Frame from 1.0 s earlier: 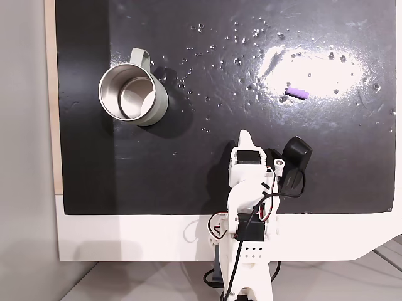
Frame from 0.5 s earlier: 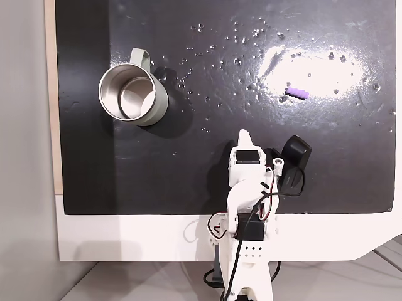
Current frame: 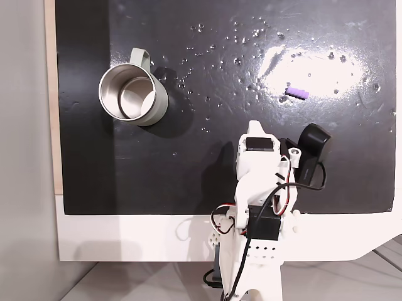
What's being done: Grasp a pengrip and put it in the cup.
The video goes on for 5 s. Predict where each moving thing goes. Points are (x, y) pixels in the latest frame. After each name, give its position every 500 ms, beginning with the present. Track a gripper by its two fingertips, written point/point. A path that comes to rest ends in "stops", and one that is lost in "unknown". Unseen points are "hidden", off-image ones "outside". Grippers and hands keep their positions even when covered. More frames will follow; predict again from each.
purple pen grip: (297, 93) (297, 93) (297, 93) (297, 93) (297, 92) (298, 92) (279, 73) (261, 54) hidden hidden hidden
gripper: (255, 127)/(255, 127) (290, 111)/(294, 99) (300, 102)/(309, 78) (297, 100)/(304, 79) (301, 101)/(307, 83) (302, 99)/(302, 98) (304, 84)/(304, 83) (262, 61)/(262, 61) (169, 73)/(169, 73) (135, 90)/(135, 89) (135, 91)/(118, 59)

